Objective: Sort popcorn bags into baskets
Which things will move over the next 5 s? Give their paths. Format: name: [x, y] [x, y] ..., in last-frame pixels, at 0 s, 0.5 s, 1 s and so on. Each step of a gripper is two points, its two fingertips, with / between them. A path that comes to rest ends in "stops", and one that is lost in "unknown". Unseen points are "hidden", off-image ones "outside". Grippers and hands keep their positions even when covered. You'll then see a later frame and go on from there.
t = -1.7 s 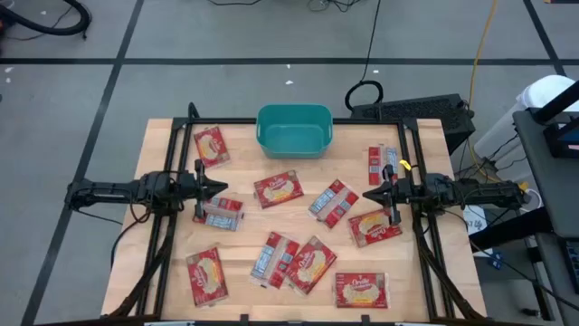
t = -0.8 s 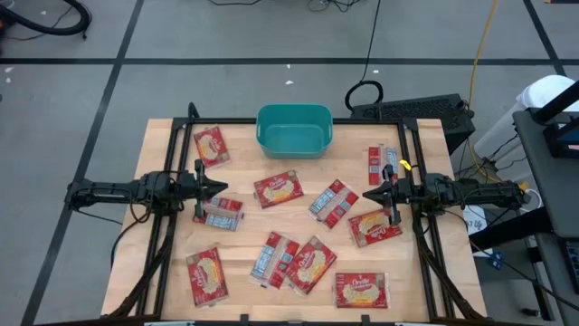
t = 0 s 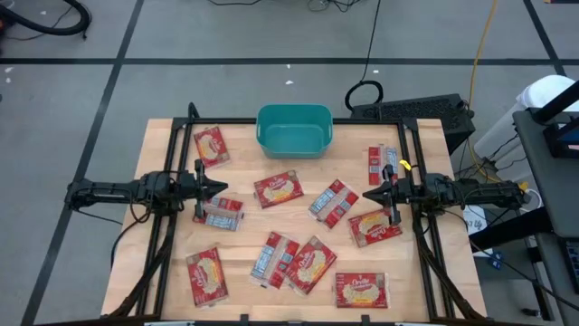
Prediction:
robot's left gripper: [228, 185]/[228, 187] [228, 185]/[228, 187] [228, 185]/[228, 187] [228, 185]/[229, 187] [228, 185]/[229, 187] [228, 185]/[228, 187] [228, 185]/[228, 187] [228, 185]/[228, 187] [225, 180]/[225, 182] [210, 154]/[211, 156] [246, 172]/[246, 174]
robot's right gripper: [362, 197]/[362, 197] [362, 197]/[362, 197] [362, 197]/[362, 197] [362, 197]/[362, 197] [364, 191]/[364, 191] [365, 186]/[365, 186] [379, 176]/[379, 176] [365, 154]/[365, 154] [344, 169]/[344, 169] [339, 184]/[339, 184] [341, 195]/[342, 194]

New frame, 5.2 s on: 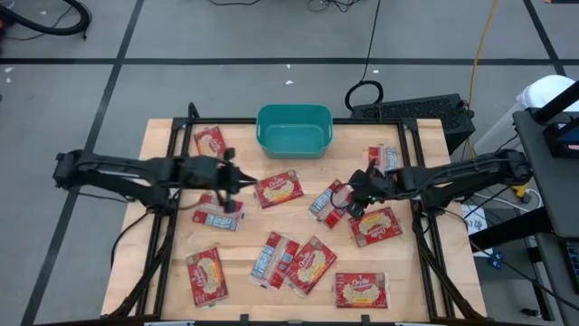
red popcorn bag: [333, 203] [328, 202] [323, 202] [311, 201] [300, 198] [295, 195] [290, 191] [283, 185] [277, 178] stops
robot's left gripper: [258, 180]/[258, 182] [274, 191]/[274, 193] [274, 196]/[274, 198] [274, 196]/[274, 198] [270, 186]/[270, 188] [280, 192]/[281, 205] [282, 183]/[286, 196] [292, 194]/[292, 196] [276, 176]/[276, 178] [273, 166]/[273, 168] [271, 171]/[271, 172]
robot's right gripper: [348, 197]/[350, 194] [351, 205]/[354, 195] [345, 208]/[349, 199] [332, 203]/[332, 202] [320, 193]/[320, 193] [309, 189]/[309, 189] [308, 190]/[308, 190] [308, 192]/[308, 192] [311, 173]/[313, 169] [298, 175]/[300, 171] [291, 191]/[291, 185]

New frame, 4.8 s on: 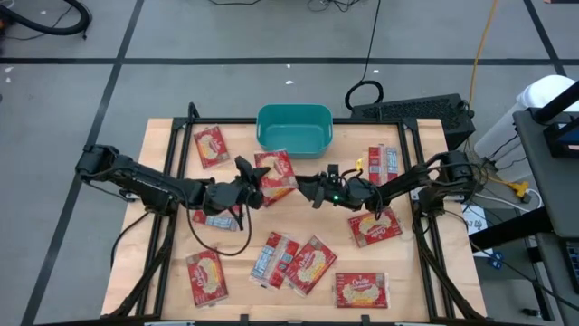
red popcorn bag: [275, 170] [276, 181] [272, 173] [267, 157] [268, 150] [269, 145] [281, 148] [291, 153] [291, 174] [291, 183] [288, 160]
robot's left gripper: [270, 168]/[271, 169] [273, 180]/[272, 181] [264, 166]/[263, 167] [263, 153]/[262, 154] [265, 151]/[265, 152] [265, 149]/[265, 154] [253, 136]/[263, 150] [260, 152]/[264, 166] [262, 159]/[265, 176] [282, 170]/[281, 185] [280, 162]/[280, 163]
robot's right gripper: [293, 181]/[294, 177] [289, 208]/[290, 201] [291, 194]/[292, 188] [292, 170]/[294, 165] [279, 165]/[282, 161] [282, 155]/[282, 155] [300, 147]/[300, 147] [305, 161]/[305, 161] [307, 178]/[307, 178] [308, 187]/[308, 187] [309, 174]/[309, 173]

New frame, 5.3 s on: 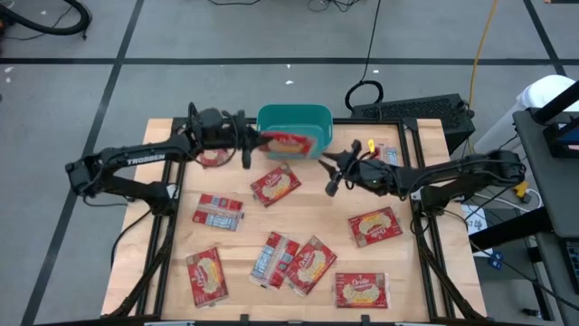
red popcorn bag: [286, 143] [287, 120] [297, 126] [291, 129] [289, 132] [289, 132] [289, 138] stops
robot's left gripper: [271, 135]/[272, 136] [272, 116]/[273, 117] [285, 122]/[286, 123] [282, 125]/[283, 126] [283, 127]/[284, 128] [282, 126]/[283, 128] [277, 118]/[283, 124] [263, 122]/[268, 129] [260, 160]/[262, 164] [252, 180]/[253, 185] [250, 181]/[256, 193]
robot's right gripper: [319, 159]/[322, 153] [325, 166]/[329, 159] [326, 174]/[330, 167] [326, 176]/[330, 170] [326, 176]/[330, 169] [326, 176]/[330, 169] [326, 176]/[330, 169] [327, 180]/[331, 173] [331, 184]/[335, 178] stops

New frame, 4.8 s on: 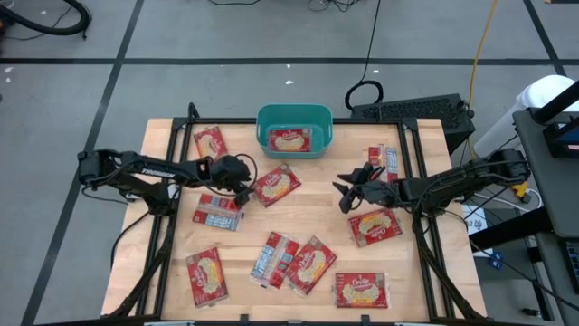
red popcorn bag: [276, 185] [278, 185] [287, 187] [288, 183] [290, 178] [292, 175] [294, 166] [295, 134] [292, 124] stops
robot's left gripper: [251, 181]/[255, 192] [256, 186]/[258, 194] [266, 182]/[266, 182] [268, 171]/[268, 171] [269, 170]/[269, 170] [269, 170]/[269, 171] [256, 153]/[260, 162] [257, 160]/[260, 168] [265, 171]/[267, 177] stops
robot's right gripper: [332, 182]/[337, 176] [331, 179]/[335, 173] [320, 182]/[323, 175] [311, 174]/[318, 163] [303, 175]/[306, 169] [304, 171]/[305, 170] [306, 164]/[306, 164] [313, 132]/[314, 132] [305, 117]/[305, 117] [300, 127]/[300, 126] [300, 127]/[303, 125]

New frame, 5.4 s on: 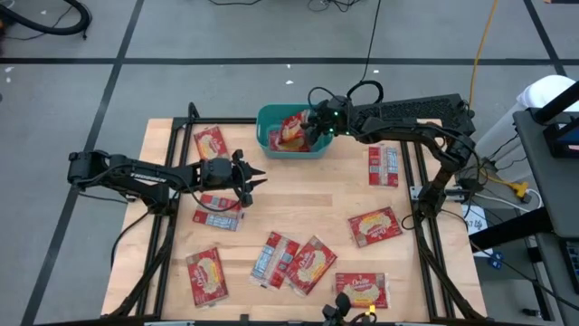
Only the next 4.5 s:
red popcorn bag: [297, 126] [295, 133] [295, 137] stops
red popcorn bag: [211, 147] [211, 147] [211, 147] [211, 147] [212, 147] [220, 147] [227, 147] [231, 147] [247, 154] [256, 157]
robot's left gripper: [265, 173]/[267, 180] [264, 174]/[266, 180] [248, 165]/[251, 170] [227, 157]/[231, 160] [225, 155]/[234, 161] [227, 156]/[228, 156] [234, 150]/[234, 150] [231, 136]/[231, 136] [243, 141]/[243, 141] [259, 146]/[259, 146]
robot's right gripper: [301, 124]/[306, 119] [303, 129]/[309, 122] [292, 167]/[295, 158] [294, 182]/[296, 172] [297, 185]/[299, 175] [295, 187]/[297, 177] [294, 185]/[298, 175] [286, 183]/[290, 173] [253, 189]/[259, 174] [253, 172]/[263, 158]

